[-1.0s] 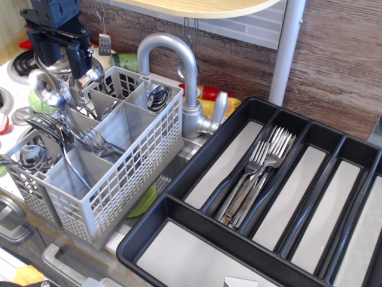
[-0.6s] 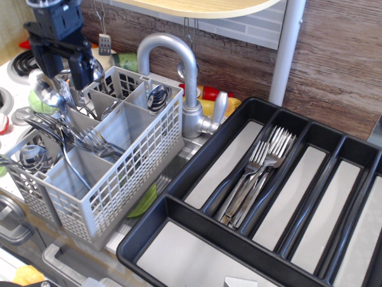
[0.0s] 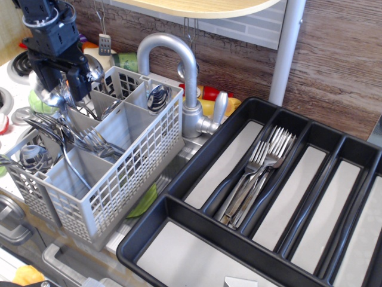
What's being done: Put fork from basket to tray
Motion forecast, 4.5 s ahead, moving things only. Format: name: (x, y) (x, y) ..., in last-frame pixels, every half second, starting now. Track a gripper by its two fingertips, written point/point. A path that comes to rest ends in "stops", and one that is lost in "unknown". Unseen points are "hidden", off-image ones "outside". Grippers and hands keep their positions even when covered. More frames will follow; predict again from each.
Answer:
silver fork: (81, 124) (81, 123) (81, 111) (74, 73) (116, 67) (187, 77) (218, 120) (238, 140) (251, 155) (255, 155)
black robot gripper: (51, 89)/(80, 99) (57, 91)/(77, 97) (61, 71)/(78, 74) (48, 15)/(68, 22) (85, 6)/(106, 10) (164, 26)/(187, 27) (200, 78)/(224, 78) (224, 105)/(247, 106) (241, 127)/(264, 127) (249, 123)/(273, 124)

